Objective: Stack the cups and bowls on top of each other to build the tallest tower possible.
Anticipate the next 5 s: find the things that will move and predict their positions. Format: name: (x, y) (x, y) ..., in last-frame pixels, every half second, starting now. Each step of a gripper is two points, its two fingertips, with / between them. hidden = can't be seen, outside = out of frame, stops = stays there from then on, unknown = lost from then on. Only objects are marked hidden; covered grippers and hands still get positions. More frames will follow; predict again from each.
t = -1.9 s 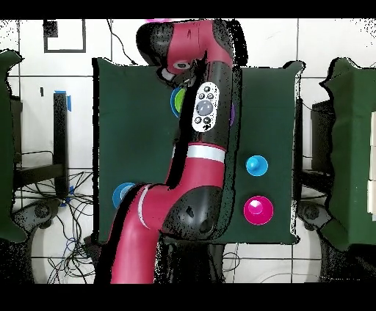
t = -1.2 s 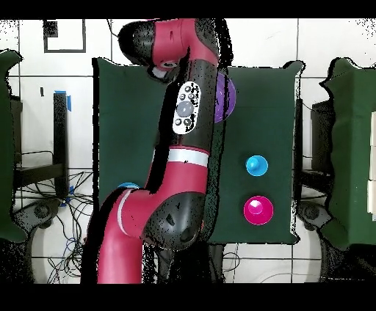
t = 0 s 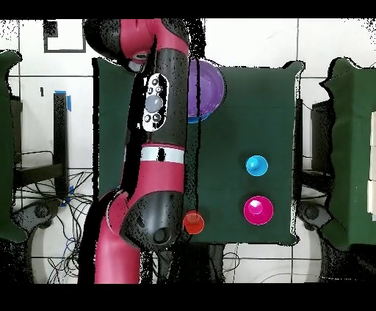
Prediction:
purple bowl: (197, 88) (179, 89) (166, 93) (162, 95) (173, 95) (184, 93) (186, 92) (187, 92) (187, 92) (187, 93) (193, 93)
gripper: (176, 71)/(176, 71) (159, 73)/(159, 73) (144, 76)/(144, 76) (141, 83)/(141, 83) (156, 80)/(156, 80) (168, 78)/(168, 78) (168, 78)/(168, 78) (169, 78)/(169, 78) (168, 78)/(168, 78) (169, 78)/(169, 78) (175, 78)/(175, 78)

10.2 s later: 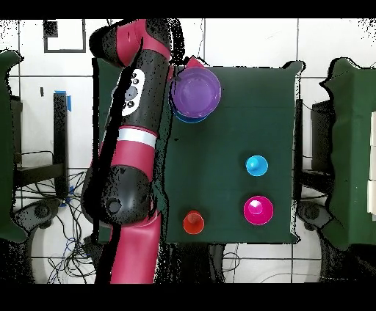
gripper: (177, 79)/(177, 79) (177, 79)/(177, 79) (177, 79)/(177, 79) (177, 79)/(177, 79) (176, 78)/(178, 79) (173, 78)/(182, 80) (173, 78)/(182, 80) (172, 77)/(180, 79) (164, 70)/(172, 72) (154, 59)/(164, 60) (145, 53)/(156, 53)

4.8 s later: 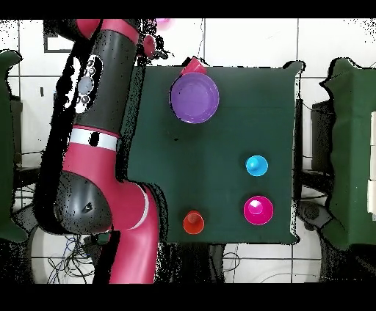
gripper: (152, 57)/(162, 57) (140, 54)/(151, 54) (119, 61)/(132, 62) (108, 65)/(121, 67) (112, 70)/(125, 73) (125, 75)/(138, 76) (132, 76)/(145, 76) (127, 74)/(141, 74) (128, 70)/(143, 70) (132, 67)/(146, 67) (131, 66)/(144, 66)

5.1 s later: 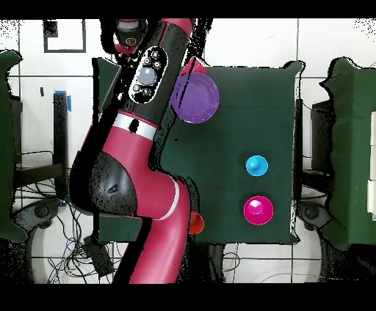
gripper: (130, 66)/(144, 66) (128, 63)/(142, 63) (134, 60)/(148, 60) (146, 59)/(160, 58) (153, 58)/(166, 57) (158, 61)/(171, 59) (173, 59)/(186, 57) (191, 51)/(204, 47) (190, 49)/(203, 45) (168, 55)/(181, 53) (148, 65)/(161, 64)

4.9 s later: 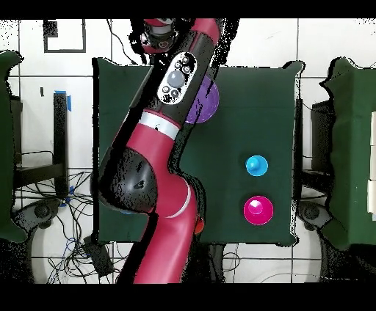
gripper: (153, 62)/(166, 61) (144, 70)/(157, 69) (149, 70)/(161, 68) (151, 62)/(164, 60) (157, 56)/(169, 53) (165, 60)/(177, 56) (174, 56)/(186, 52) (172, 52)/(184, 49) (165, 60)/(177, 56) (160, 71)/(171, 67) (165, 82)/(176, 77)

